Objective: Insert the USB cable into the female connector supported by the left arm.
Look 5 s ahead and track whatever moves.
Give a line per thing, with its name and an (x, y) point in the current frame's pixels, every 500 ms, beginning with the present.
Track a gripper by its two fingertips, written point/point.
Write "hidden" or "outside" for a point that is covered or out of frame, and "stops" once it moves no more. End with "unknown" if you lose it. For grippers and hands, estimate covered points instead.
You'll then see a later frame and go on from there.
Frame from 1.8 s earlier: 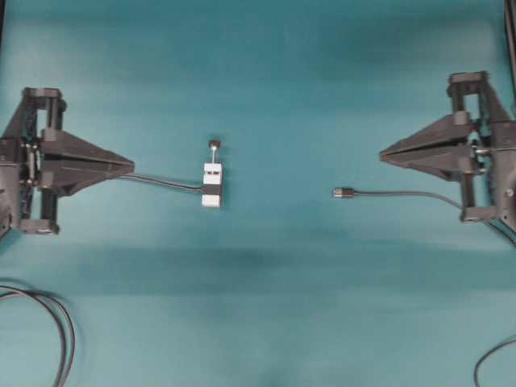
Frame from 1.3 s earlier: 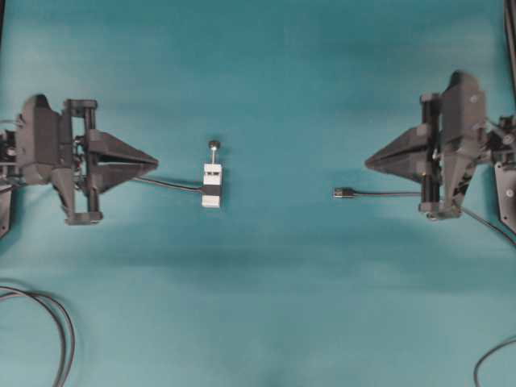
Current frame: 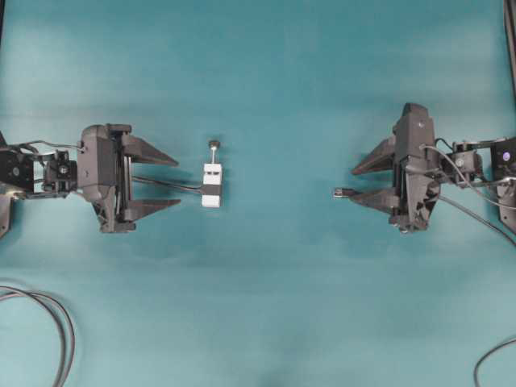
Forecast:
black USB cable plug: (344, 193) (344, 191) (344, 190) (344, 191) (341, 196) (343, 196) (346, 187) (343, 177) (326, 174) (294, 185) (277, 187)
robot's left gripper: (177, 158)/(179, 202) (182, 158)/(184, 201) (182, 160)/(184, 202) (180, 160)/(183, 202) (181, 160)/(183, 202) (181, 163)/(183, 200) (182, 162)/(184, 199) (184, 163)/(186, 200) (193, 161)/(195, 198) (194, 161)/(196, 198) (200, 163)/(202, 200)
robot's right gripper: (350, 199)/(352, 166) (351, 207)/(353, 174) (349, 205)/(350, 180) (353, 209)/(353, 191) (353, 211)/(353, 193) (344, 210)/(344, 196) (357, 189)/(358, 175) (349, 187)/(350, 172) (330, 185)/(331, 171) (296, 196)/(296, 182) (282, 199)/(282, 184)

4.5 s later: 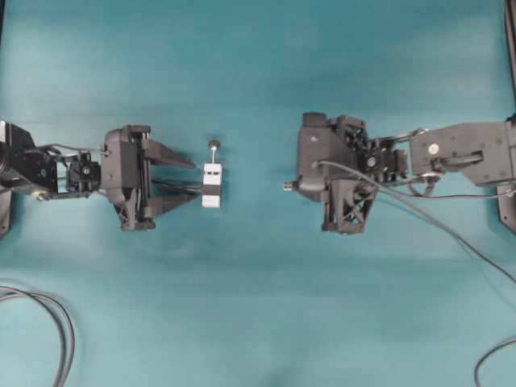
black USB cable plug: (294, 185) (278, 187) (256, 189) (246, 191) (239, 192) (235, 190) (232, 189) stops
robot's left gripper: (194, 161)/(196, 198) (200, 163)/(202, 200) stops
robot's right gripper: (297, 196)/(297, 181) (282, 198)/(283, 184) (257, 202)/(258, 187) (244, 203)/(245, 189) (236, 202)/(237, 188) (234, 201)/(235, 187) (229, 200)/(229, 185) (228, 200)/(229, 185) (226, 200)/(228, 186) (226, 202)/(227, 188) (223, 205)/(224, 191)

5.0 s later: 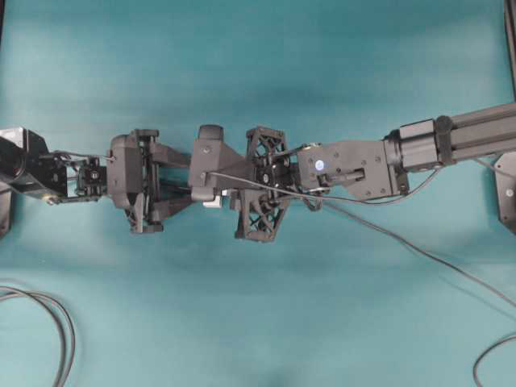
black USB cable plug: (231, 193) (230, 193) (229, 193) (233, 193) (244, 193) stops
white clamp with female USB connector: (213, 182) (214, 183) (214, 183) (219, 184) (230, 186) (231, 186) hidden (231, 186) stops
robot's left gripper: (202, 167)/(204, 203) (204, 167)/(205, 203) (204, 168)/(206, 205) (206, 170)/(207, 207) (217, 174)/(217, 211) (218, 176)/(218, 213) (201, 182)/(200, 219) (192, 177)/(192, 214) (201, 171)/(201, 207) (208, 171)/(208, 205) (194, 169)/(195, 204)
robot's right gripper: (223, 205)/(224, 191) (224, 206)/(225, 192) (218, 205)/(218, 191) (218, 205)/(217, 191) (208, 202)/(207, 198) (216, 201)/(216, 197) (229, 199)/(229, 190) (244, 215)/(241, 181) (247, 215)/(245, 186) (248, 208)/(247, 192) (257, 195)/(256, 179)

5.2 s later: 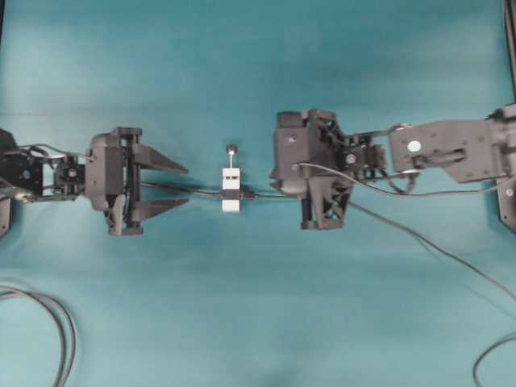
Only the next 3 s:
robot's left gripper: (186, 168)/(187, 203) (156, 163)/(157, 200) (109, 160)/(109, 199) (72, 159)/(71, 199) (75, 156)/(74, 197) (75, 159)/(74, 200) (75, 162)/(73, 202)
robot's right gripper: (268, 191)/(267, 176) (307, 187)/(307, 171) (343, 184)/(342, 168) (383, 181)/(382, 164) (444, 170)/(442, 151) (439, 176)/(438, 159) (439, 177)/(438, 160)

